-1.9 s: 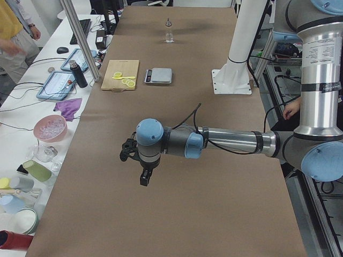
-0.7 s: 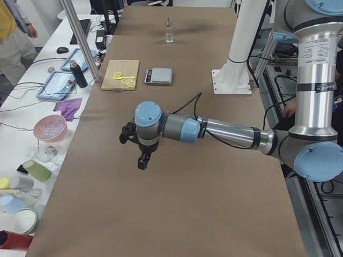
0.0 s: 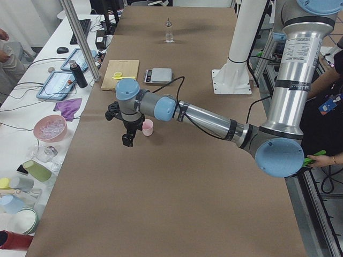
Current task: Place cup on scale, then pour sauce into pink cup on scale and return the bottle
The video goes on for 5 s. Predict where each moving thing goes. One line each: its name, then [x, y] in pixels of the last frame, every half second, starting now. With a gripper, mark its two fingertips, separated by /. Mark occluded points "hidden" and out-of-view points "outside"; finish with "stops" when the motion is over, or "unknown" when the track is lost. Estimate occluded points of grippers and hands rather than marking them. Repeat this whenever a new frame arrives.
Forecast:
robot's left gripper: [131, 146]/[140, 131] [124, 140]/[132, 126] [130, 136]/[136, 122] [137, 133]/[142, 120] [140, 134]/[144, 123] [140, 135]/[145, 125] [142, 134]/[146, 124] [144, 133]/[146, 126] [145, 133]/[147, 127] [146, 133]/[147, 129] [146, 130]/[146, 129]

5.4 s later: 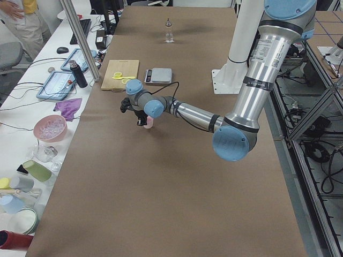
pink cup: [147, 120] [149, 103] [150, 87] [153, 79] [156, 72] [159, 67] [160, 67] [161, 68] stops
robot's left gripper: [146, 124]/[146, 124] [146, 103]/[146, 103] [150, 90]/[150, 89] [156, 79]/[156, 78] [160, 73]/[160, 73] [159, 70]/[159, 70] [160, 69]/[160, 69] [162, 71]/[162, 70] [161, 72]/[161, 72] stops

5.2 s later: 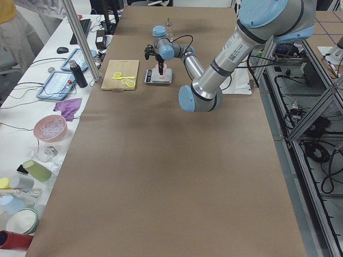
robot's left gripper: [161, 74]/[162, 69] [160, 72]/[161, 63] [157, 75]/[159, 65] [149, 82]/[152, 72] [145, 87]/[148, 77] [143, 92]/[147, 81] [140, 102]/[145, 91] [139, 106]/[145, 95] stops
robot's right gripper: [167, 1]/outside outside [166, 2]/outside [171, 2]/outside [175, 4]/[171, 1] [175, 6]/[169, 3] [174, 5]/[167, 2] [174, 8]/[167, 5] [175, 15]/[167, 13] [175, 18]/[167, 16] [175, 21]/[167, 19]

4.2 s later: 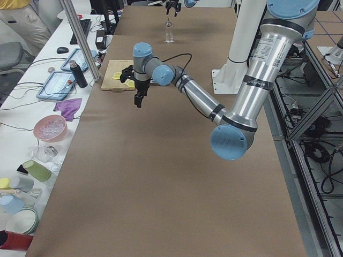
robot's right gripper: [175, 17]/[167, 15] [175, 19]/[167, 17] [174, 23]/[167, 21] [174, 26]/[167, 24] [174, 28]/[167, 26] [175, 28]/[167, 27] [174, 29]/[167, 27] [174, 30]/[166, 27] stops

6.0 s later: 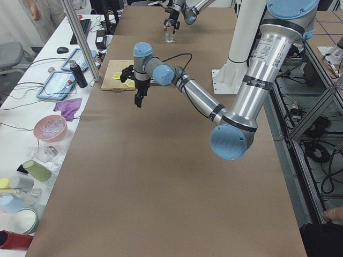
clear glass sauce bottle: [169, 32] [169, 32] [169, 32] [169, 32] [168, 30] [167, 28] [165, 27] [165, 25] stops
robot's right gripper: [173, 34]/[165, 31] [172, 34]/[165, 32] [172, 34]/[165, 32] [171, 35]/[166, 33] [171, 34]/[166, 33] [170, 33]/[165, 31] [167, 29]/[162, 28] [167, 27]/[162, 25] [168, 23]/[162, 21] [168, 25]/[162, 23] [169, 26]/[162, 23]

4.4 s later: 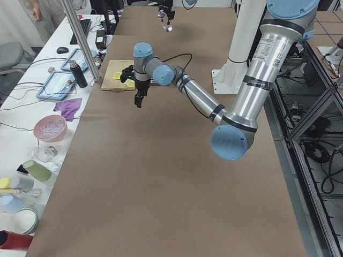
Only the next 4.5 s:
clear glass sauce bottle: [165, 21] [166, 23] [166, 24] [166, 25] [164, 27] [160, 29] [159, 32] [158, 35] [158, 38] [160, 41]
robot's right gripper: [168, 25]/[162, 22] [168, 26]/[162, 22] [170, 27]/[163, 23] [170, 29]/[163, 25] [168, 30]/[161, 26] [165, 32]/[158, 28] [163, 34]/[156, 30] [162, 38]/[155, 34] [164, 41]/[156, 37] [167, 43]/[159, 39]

